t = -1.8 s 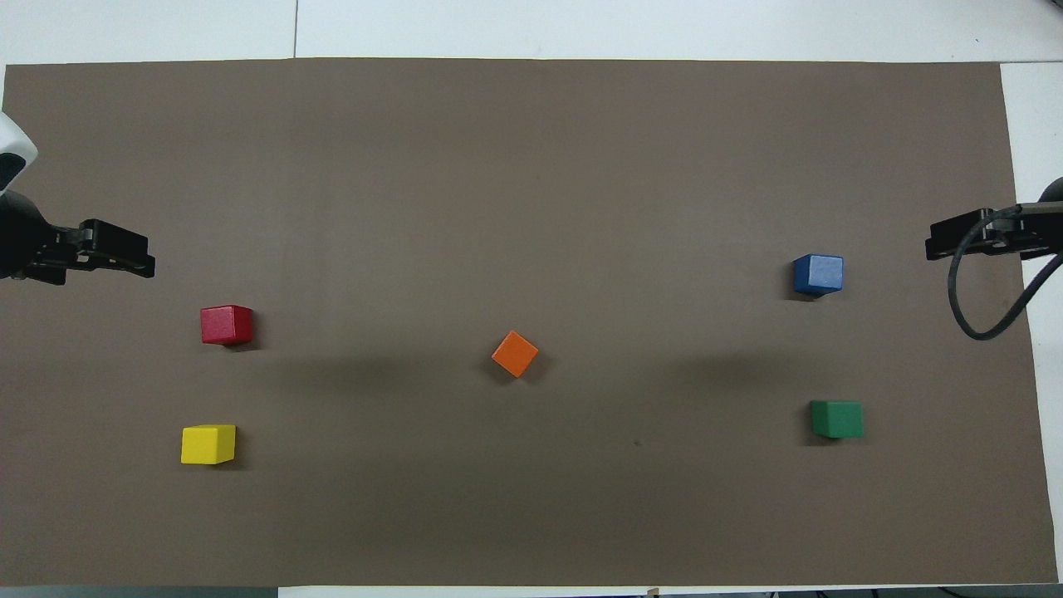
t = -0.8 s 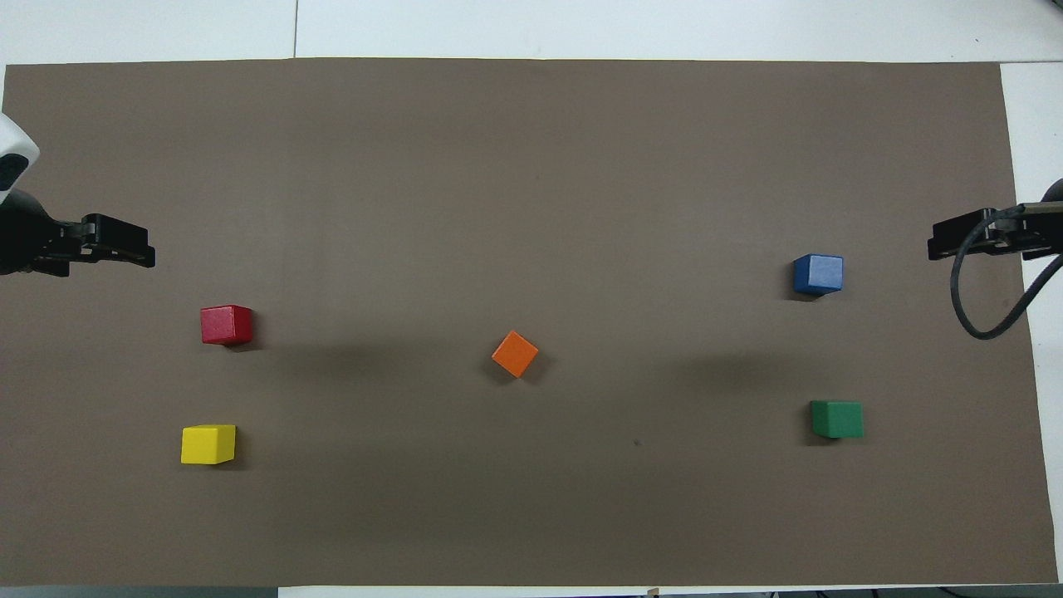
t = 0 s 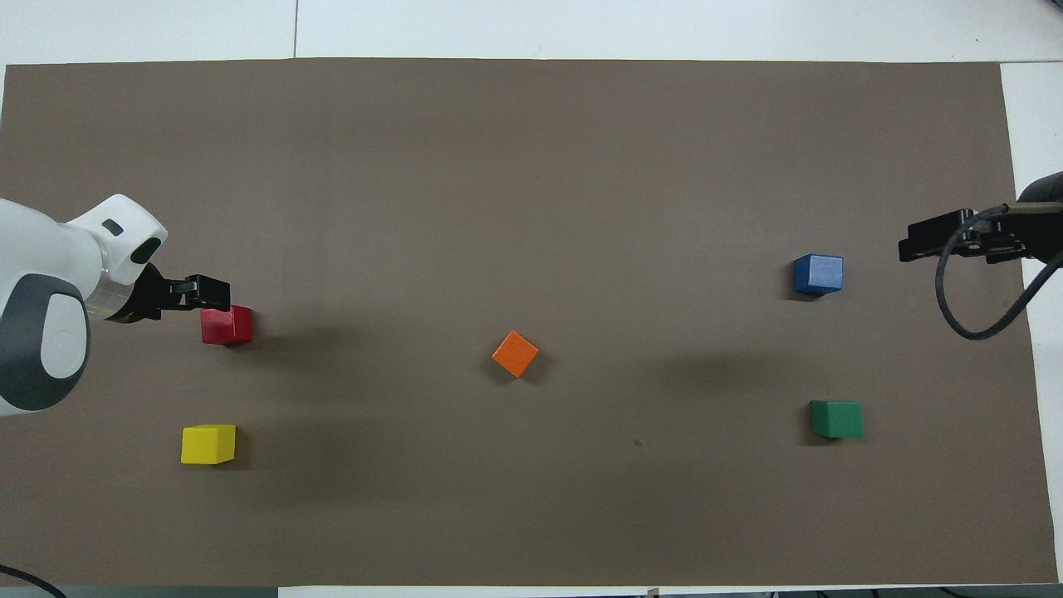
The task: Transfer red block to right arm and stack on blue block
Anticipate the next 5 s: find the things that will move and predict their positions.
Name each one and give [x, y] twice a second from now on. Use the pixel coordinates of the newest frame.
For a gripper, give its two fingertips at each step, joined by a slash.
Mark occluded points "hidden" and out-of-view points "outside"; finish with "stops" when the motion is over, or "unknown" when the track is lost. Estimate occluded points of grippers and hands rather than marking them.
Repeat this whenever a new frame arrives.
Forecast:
red block: [228, 326] [228, 326] [228, 326] [228, 326] [226, 326] [221, 310] [295, 296] [376, 285] [485, 295] [536, 316] [531, 319]
robot's left gripper: [223, 301]/[158, 309] [236, 313]/[175, 321] [245, 322]/[185, 331] [251, 322]/[193, 330] [244, 322]/[212, 328] [246, 296]/[214, 317] [290, 273]/[276, 319] [400, 260]/[398, 312] [495, 270]/[503, 319] [545, 289]/[556, 337] [541, 292]/[552, 339]
robot's right gripper: [986, 252]/[905, 250] [892, 254]/[831, 247] [776, 262]/[756, 242] [710, 270]/[717, 246] [680, 276]/[709, 257] [631, 286]/[672, 273] [595, 290]/[644, 280] [561, 312]/[607, 298] [551, 320]/[594, 304] [531, 328]/[572, 311] [525, 327]/[562, 310]

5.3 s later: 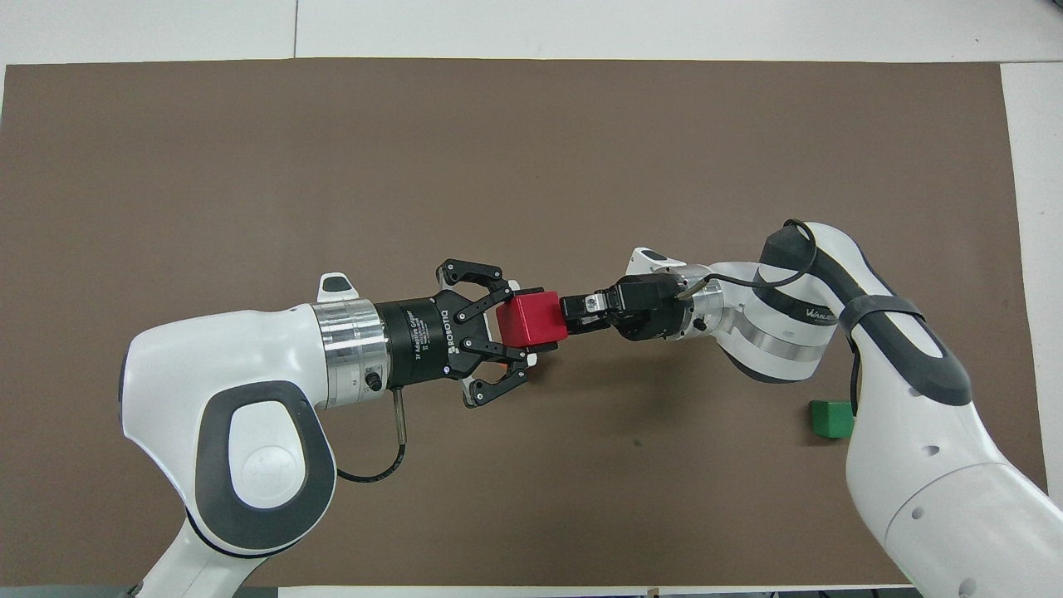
red block: [531, 319] [533, 318] [525, 312] [525, 312] [511, 291] [507, 236] [540, 224] [648, 230] [777, 249] [846, 259] [850, 255]
robot's left gripper: [540, 291]/[552, 338] [540, 289]/[553, 335] [534, 287]/[547, 333] [525, 276]/[544, 339] [470, 250]/[493, 328] [365, 264]/[369, 344] [296, 320]/[260, 380] [217, 328]/[150, 344] [165, 311]/[89, 319] [136, 293]/[53, 299] [145, 282]/[60, 283]
robot's right gripper: [517, 326]/[555, 309] [506, 323]/[537, 307] [509, 315]/[530, 304] [504, 307]/[522, 297] [496, 286]/[509, 275] [498, 238]/[504, 220] [553, 221]/[538, 200] [675, 228]/[646, 214] [816, 245]/[777, 238] [886, 258]/[844, 252] [869, 243]/[830, 238]

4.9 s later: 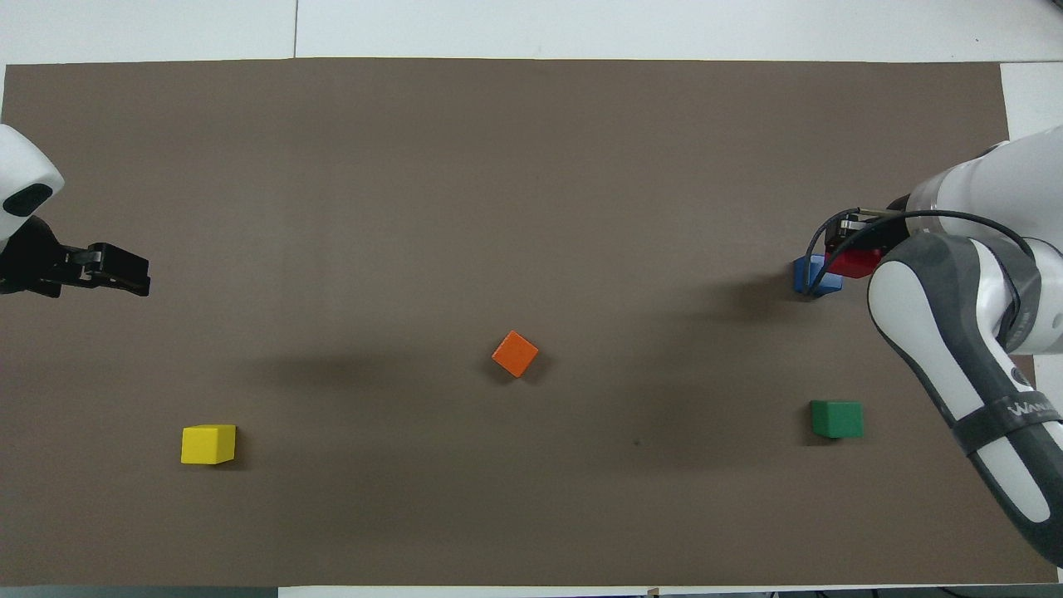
red block: [854, 256] [842, 255] [837, 259] stops
robot's left gripper: [139, 284]/[54, 286] [148, 285]/[64, 285] [135, 284]/[50, 284] [142, 277]/[58, 275] [132, 250]/[45, 248] [147, 242]/[59, 236] [147, 242]/[58, 236] stops
robot's right gripper: [873, 249]/[833, 243] [860, 245]/[822, 241] [856, 252]/[818, 248] [854, 257]/[817, 254] [854, 260]/[816, 257] [856, 261]/[819, 258] [857, 261]/[820, 258] [872, 261]/[809, 255] [888, 249]/[821, 244] [956, 268]/[875, 261] [1035, 289]/[946, 288]

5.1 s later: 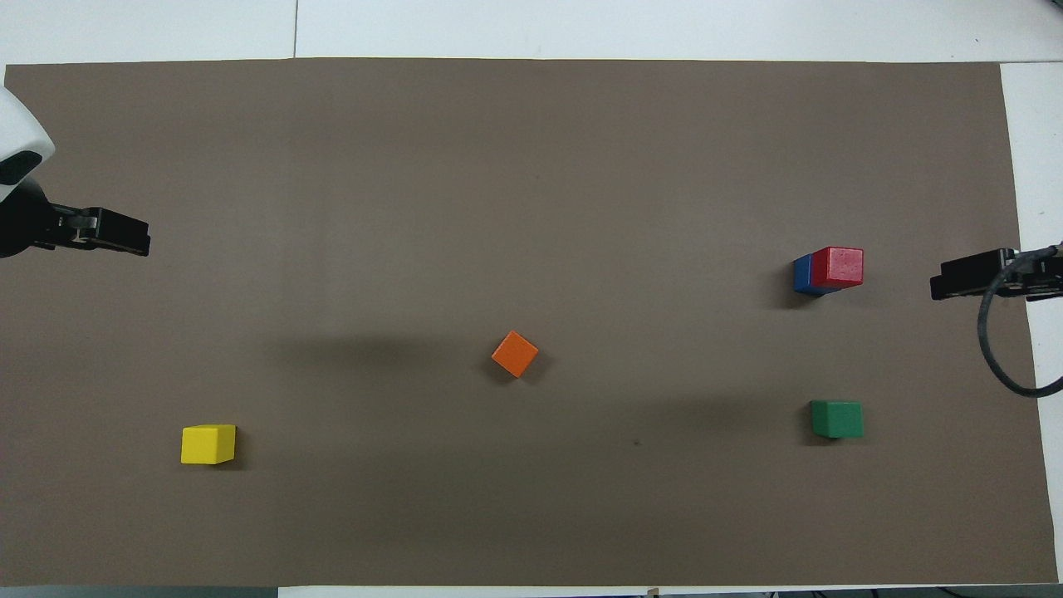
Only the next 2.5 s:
robot's right gripper: [1038, 289]/[949, 287] [1047, 284]/[957, 282] [1051, 285]/[961, 282] [1059, 274]/[967, 272] stops

